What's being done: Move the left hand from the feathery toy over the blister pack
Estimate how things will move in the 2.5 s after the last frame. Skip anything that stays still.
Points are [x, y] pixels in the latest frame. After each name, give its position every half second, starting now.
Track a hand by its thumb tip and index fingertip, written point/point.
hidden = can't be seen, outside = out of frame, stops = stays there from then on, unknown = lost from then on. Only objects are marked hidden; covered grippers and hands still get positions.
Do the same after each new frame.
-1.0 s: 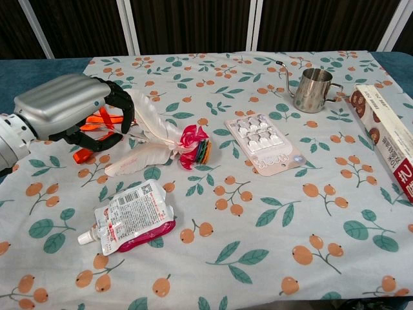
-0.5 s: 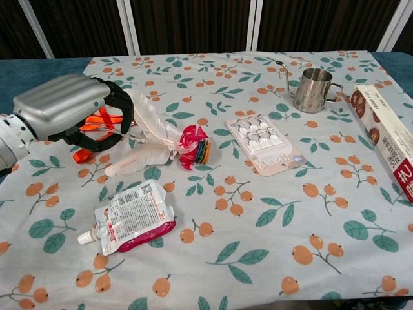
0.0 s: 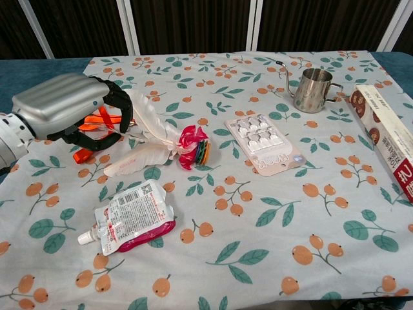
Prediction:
white feather shuttlecock toy: [161, 138] [163, 137] [173, 131] [195, 121] [227, 115] [228, 114]
silver and black robot hand: [119, 136]/[123, 130] [127, 130]/[132, 123] [152, 114]/[158, 107] [191, 103]/[200, 92] [213, 121]/[240, 84] [209, 108]/[267, 41]

